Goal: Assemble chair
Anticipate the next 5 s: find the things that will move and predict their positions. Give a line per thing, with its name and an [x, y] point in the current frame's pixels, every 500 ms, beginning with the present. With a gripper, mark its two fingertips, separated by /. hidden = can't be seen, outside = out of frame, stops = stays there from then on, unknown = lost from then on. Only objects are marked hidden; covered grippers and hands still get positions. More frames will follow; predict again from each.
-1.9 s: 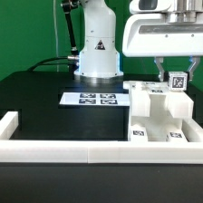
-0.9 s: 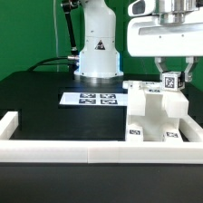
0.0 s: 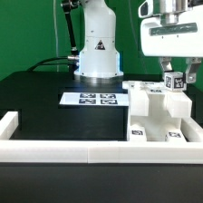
white cube nut with markers: [175, 82] [175, 82] [175, 82] [175, 82] [176, 81] [175, 82] [177, 82] [178, 82] [181, 82] [182, 82] [182, 83]
white chair assembly: [157, 111] [157, 111] [157, 111] [157, 111] [156, 111] [156, 111] [159, 111] [161, 111] [162, 110] stops
gripper: [171, 80]/[187, 82] [165, 81]/[196, 82] [161, 81]/[197, 82] [158, 82]/[193, 81] [167, 82]/[182, 81] [167, 82]/[183, 82] [168, 82]/[183, 82] [172, 82]/[183, 82] [177, 81]/[184, 83] [176, 80]/[192, 83] [174, 82]/[201, 83]

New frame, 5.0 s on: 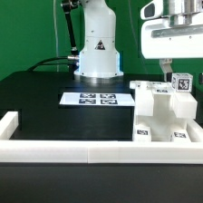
white cube nut with markers: [182, 83] [182, 83] [182, 83] [181, 82] [181, 82] [183, 83] [185, 83] [186, 83] stops
gripper: [174, 82]/[201, 83] [167, 82]/[201, 82] [164, 82]/[200, 82] [173, 82]/[189, 82] [174, 82]/[190, 82] [176, 82]/[189, 83] [182, 81]/[189, 83] [179, 80]/[199, 83] [174, 80]/outside [171, 81]/outside [177, 81]/[199, 82]

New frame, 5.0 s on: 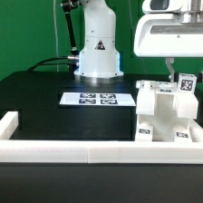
gripper: [177, 81]/[199, 82] [180, 82]/[196, 82] [181, 82]/[196, 83] [183, 82]/[195, 83] [184, 81]/[191, 83] [182, 81]/[195, 83] [179, 81]/outside [173, 82]/outside [172, 82]/outside [172, 82]/outside [181, 81]/[197, 81]

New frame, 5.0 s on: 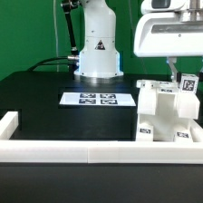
gripper: [181, 81]/[197, 81] [180, 81]/[196, 82] [180, 81]/[193, 82] [181, 81]/[191, 83] [176, 80]/outside [171, 81]/outside [171, 83]/outside [180, 83]/[196, 83] [178, 83]/[194, 84] [179, 83]/[195, 84] [169, 74]/[201, 73]

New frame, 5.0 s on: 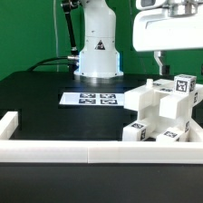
gripper: [169, 74]/[201, 73] [167, 67]/[201, 66] [163, 61]/[198, 59] [152, 61]/[186, 60] [140, 61]/[171, 59] [138, 61]/[168, 60] [128, 74]/[156, 73] [120, 81]/[147, 82] [121, 88]/[147, 90] [125, 92]/[150, 93] [129, 96]/[155, 97]

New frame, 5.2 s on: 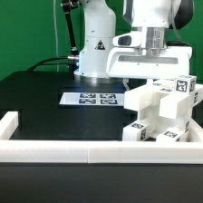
white cube nut with markers: hidden hidden hidden hidden hidden [130, 90] [133, 84] [136, 72] [136, 66] [136, 62] [136, 59]
gripper: [132, 96]/[158, 97] [133, 98]/[158, 100] [128, 102]/[154, 104] [131, 104]/[150, 106] [134, 104]/[145, 105] [123, 97]/[134, 98] [130, 81]/[141, 81] [130, 71]/[142, 71] [130, 67]/[143, 67] [128, 59]/[142, 58] [129, 62]/[143, 61]

